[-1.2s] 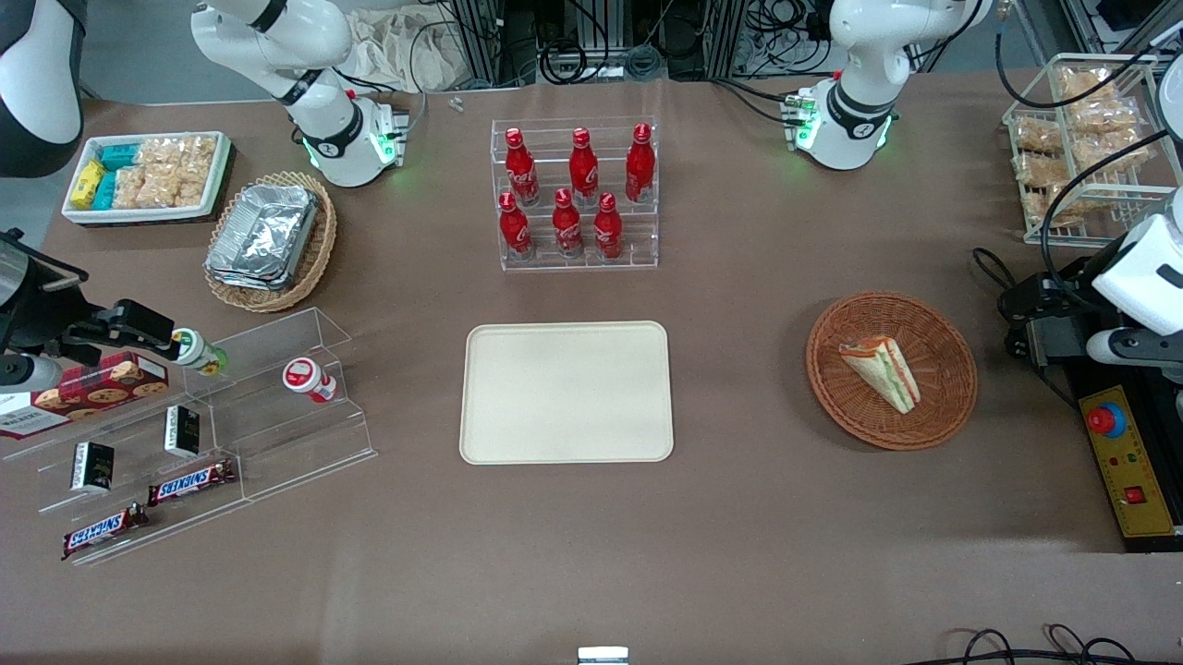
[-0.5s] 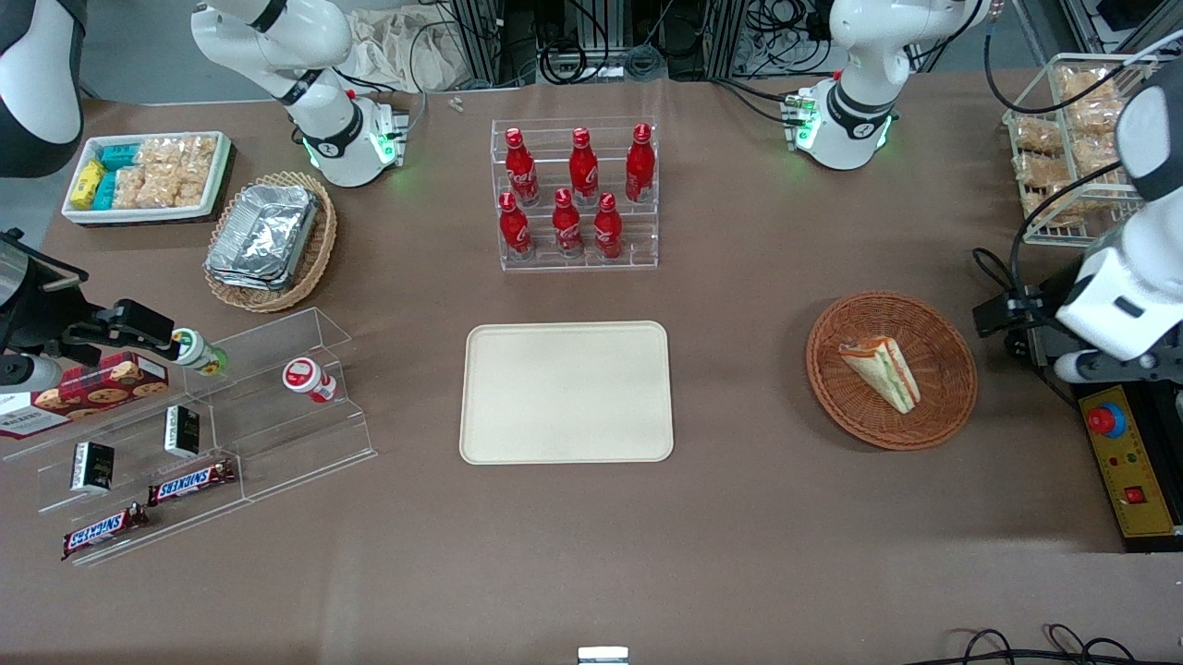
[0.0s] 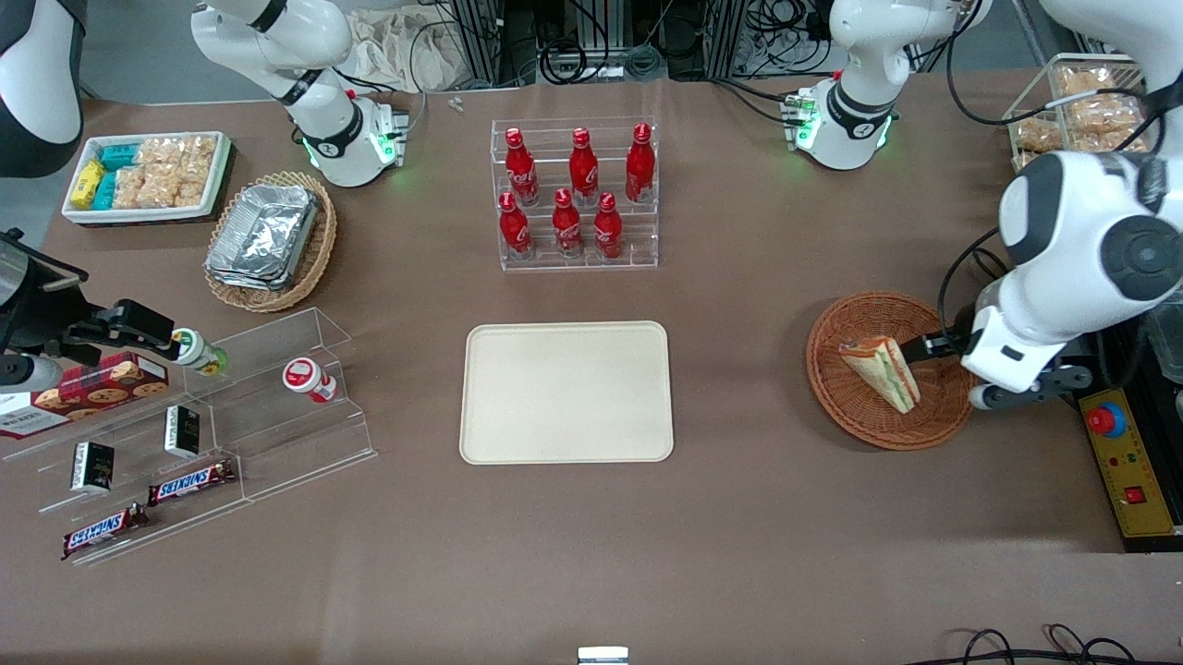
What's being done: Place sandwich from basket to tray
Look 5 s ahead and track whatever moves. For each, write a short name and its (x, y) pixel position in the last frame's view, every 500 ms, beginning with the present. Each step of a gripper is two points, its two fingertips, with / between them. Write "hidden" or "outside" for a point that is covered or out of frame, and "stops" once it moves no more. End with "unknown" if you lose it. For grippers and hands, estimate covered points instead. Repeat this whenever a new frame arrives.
wrapped triangular sandwich: (884, 371) (884, 371) (884, 371) (884, 373) (928, 348) (946, 328) (843, 344) (715, 370) (657, 387) (639, 388) (637, 389)
gripper: (911, 359)/(970, 344) (876, 364)/(924, 345) (865, 374)/(907, 353) (871, 373)/(888, 364) (914, 343)/(924, 338) (969, 314)/(979, 310) (820, 311)/(830, 311) (694, 345)/(703, 346) (645, 367)/(653, 369) (635, 371)/(643, 373) (625, 376)/(651, 380)

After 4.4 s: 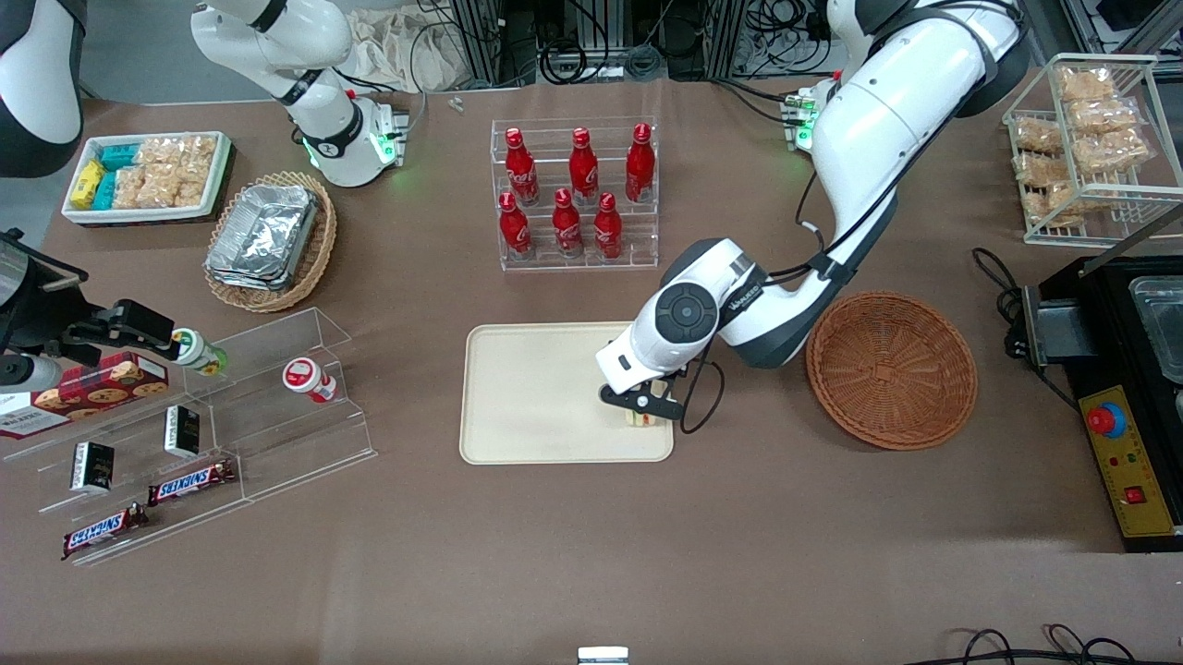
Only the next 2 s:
gripper: (634, 370)/(641, 372) (629, 374)/(645, 377) (632, 365)/(684, 371) (727, 336)/(789, 346) (888, 321)/(964, 331)

